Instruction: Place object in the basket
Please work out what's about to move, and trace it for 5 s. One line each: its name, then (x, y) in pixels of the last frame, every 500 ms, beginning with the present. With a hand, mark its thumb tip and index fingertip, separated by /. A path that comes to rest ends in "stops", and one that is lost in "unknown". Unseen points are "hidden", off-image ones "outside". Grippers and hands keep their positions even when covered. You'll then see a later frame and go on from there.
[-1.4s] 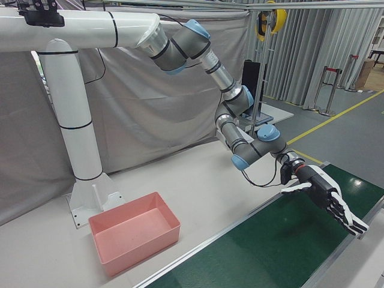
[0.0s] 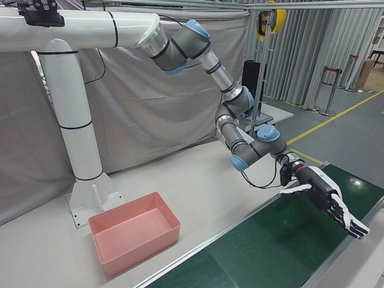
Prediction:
tea bottle with yellow cap: hidden hidden hidden hidden hidden hidden hidden hidden (179, 286) (195, 282) (212, 277)
five-fingered robot hand: (280, 193)/(369, 231) (280, 193)/(369, 231) (280, 193)/(370, 231) (280, 193)/(370, 231) (280, 193)/(370, 231) (280, 193)/(370, 232) (280, 193)/(370, 232) (279, 194)/(369, 234) (266, 205)/(355, 254) (254, 210)/(342, 269) (243, 215)/(329, 283)

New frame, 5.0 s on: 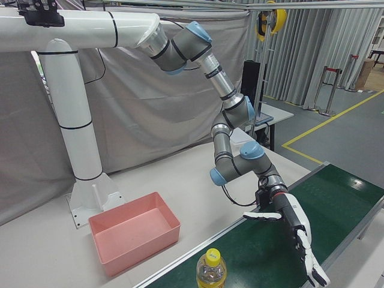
tea bottle with yellow cap: (211, 277) (225, 269) (237, 262) (246, 256) (236, 253) (214, 249) (177, 235) (140, 221) (106, 208) (116, 213) (126, 218)
five-fingered robot hand: (244, 215)/(329, 283) (231, 223)/(303, 286) (222, 229)/(279, 286) (218, 231)/(256, 283) (210, 241)/(231, 274) (196, 251)/(203, 261) (162, 236)/(165, 247) (128, 221)/(126, 232) (98, 207)/(91, 219) (106, 198)/(96, 225) (115, 189)/(101, 230)

